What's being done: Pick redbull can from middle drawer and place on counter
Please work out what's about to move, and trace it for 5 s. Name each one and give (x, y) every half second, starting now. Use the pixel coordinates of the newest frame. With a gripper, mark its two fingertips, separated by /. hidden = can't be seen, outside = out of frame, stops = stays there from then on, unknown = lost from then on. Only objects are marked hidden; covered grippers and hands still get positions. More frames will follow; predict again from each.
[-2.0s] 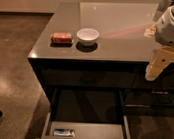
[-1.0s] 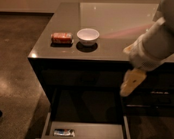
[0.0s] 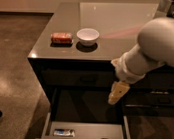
robot gripper: (111, 62)/(111, 103) (104, 70)/(105, 109) (97, 78)/(99, 114) (88, 86)/(91, 120) (77, 94)/(81, 125) (73, 97)/(77, 128) (69, 102)/(74, 132) (66, 112)/(70, 131) (65, 116)/(69, 132) (65, 116)/(69, 134) (66, 118)/(70, 135)

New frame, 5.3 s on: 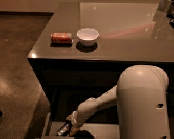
blue and silver Red Bull can: (65, 128) (65, 129) (64, 130) (63, 129) (64, 127) (66, 125) (69, 123) (72, 123) (72, 127) (70, 127) (69, 127)
robot gripper: (67, 119)/(70, 135) (66, 122)/(69, 135) (65, 123)/(67, 134) (63, 124)/(65, 132) (64, 122)/(66, 131) (66, 120)/(68, 128) (69, 118)/(71, 126) (71, 118)/(73, 126) (71, 121)/(73, 129) (70, 121)/(72, 129) (68, 119)/(72, 132)

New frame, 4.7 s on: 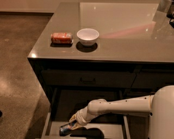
blue and silver Red Bull can: (69, 127) (69, 127) (69, 127) (69, 127) (68, 126) (69, 123) (68, 119) (79, 106) (88, 91) (96, 65) (100, 50)
robot gripper: (69, 121)/(71, 129) (68, 115)/(73, 134) (67, 114)/(73, 135) (67, 119)/(71, 133) (66, 121)/(69, 130) (67, 118)/(69, 127) (67, 113)/(70, 124) (78, 100)/(80, 111) (86, 85)/(88, 96) (94, 58)/(95, 70) (98, 43)/(99, 55)

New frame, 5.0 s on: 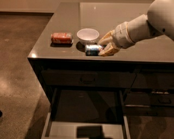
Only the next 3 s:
blue and silver Red Bull can: (100, 50) (101, 51) (106, 49) (113, 45) (116, 43) (116, 45) (115, 46)
robot gripper: (98, 43)/(99, 55) (99, 44)/(100, 55) (105, 43)/(105, 53) (112, 38)/(112, 49) (115, 37)/(114, 46) (117, 36)/(116, 49) (119, 30)/(116, 53)

